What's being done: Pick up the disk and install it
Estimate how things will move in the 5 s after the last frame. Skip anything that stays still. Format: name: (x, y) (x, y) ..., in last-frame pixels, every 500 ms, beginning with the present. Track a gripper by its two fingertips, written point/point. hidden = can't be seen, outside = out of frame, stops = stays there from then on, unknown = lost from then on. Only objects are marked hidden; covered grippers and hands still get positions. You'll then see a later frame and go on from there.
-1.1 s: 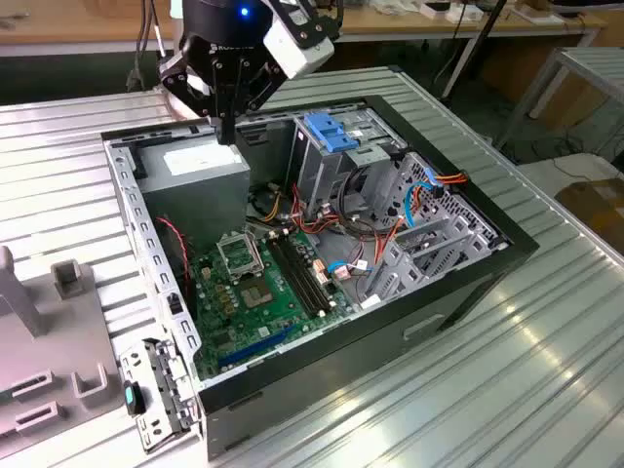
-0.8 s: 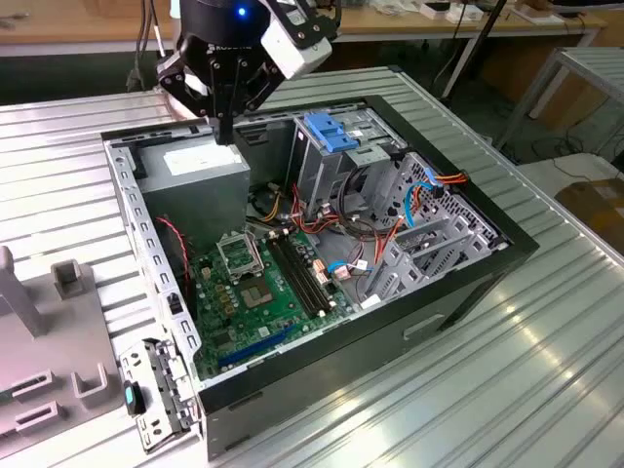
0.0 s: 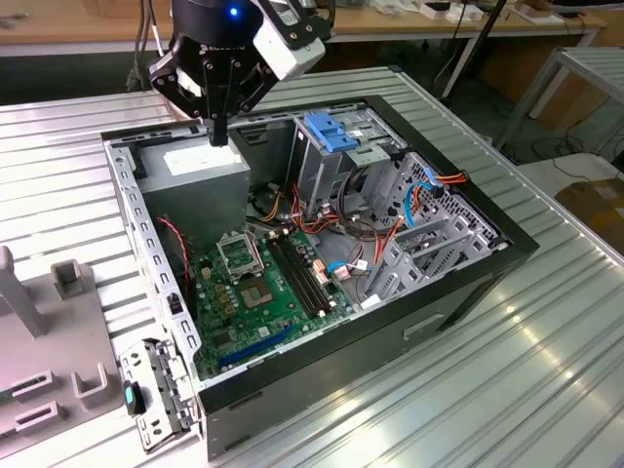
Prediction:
gripper: (221, 142)/(221, 142) (218, 142)/(218, 142) (217, 142)/(216, 143) (212, 143)/(212, 143) (206, 144)/(206, 144) (191, 147)/(190, 147) (179, 150)/(178, 150) (158, 153)/(158, 153) (147, 155)/(146, 156) (133, 158)/(132, 158) (119, 161)/(119, 161)

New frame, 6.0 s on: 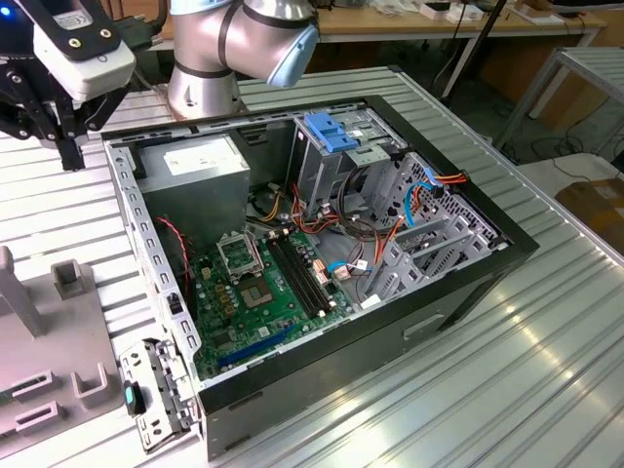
gripper: (77, 165)/(77, 165) (62, 162)/(61, 162) (39, 159)/(38, 159) (14, 161)/(13, 161) outside outside outside outside outside outside outside

